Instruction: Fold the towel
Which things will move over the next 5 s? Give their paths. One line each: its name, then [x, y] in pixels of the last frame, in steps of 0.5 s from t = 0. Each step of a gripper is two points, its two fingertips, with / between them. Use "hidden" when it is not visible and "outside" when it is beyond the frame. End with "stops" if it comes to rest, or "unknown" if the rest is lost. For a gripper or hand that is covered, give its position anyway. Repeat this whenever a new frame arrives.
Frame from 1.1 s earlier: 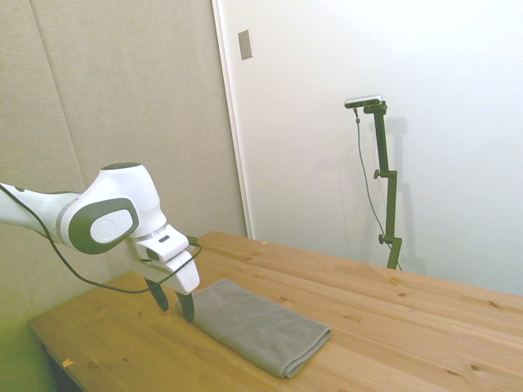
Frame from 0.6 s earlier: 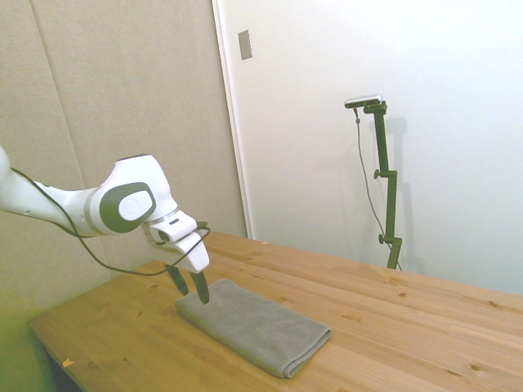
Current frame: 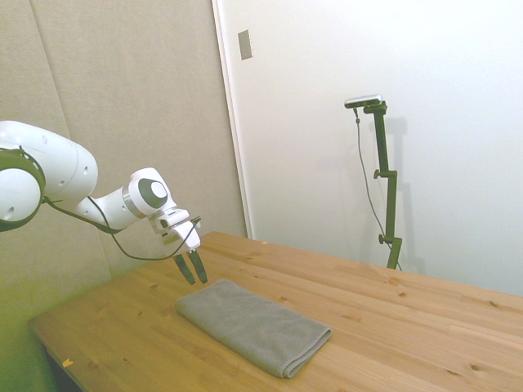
gray towel: [253, 326] [253, 326] [253, 326] [254, 326] [254, 326] [255, 326] [254, 326] [249, 324] [246, 317] [253, 309] [264, 317]
gripper: [204, 280]/[193, 281] [195, 279]/[187, 284] [203, 281]/[197, 290] [216, 284]/[209, 293] [222, 283]/[214, 290] [220, 286]/[213, 290] [217, 290]/[214, 292] [208, 290]/[208, 290] [211, 265]/[211, 265] [234, 247]/[234, 247] [269, 275]/[269, 275]

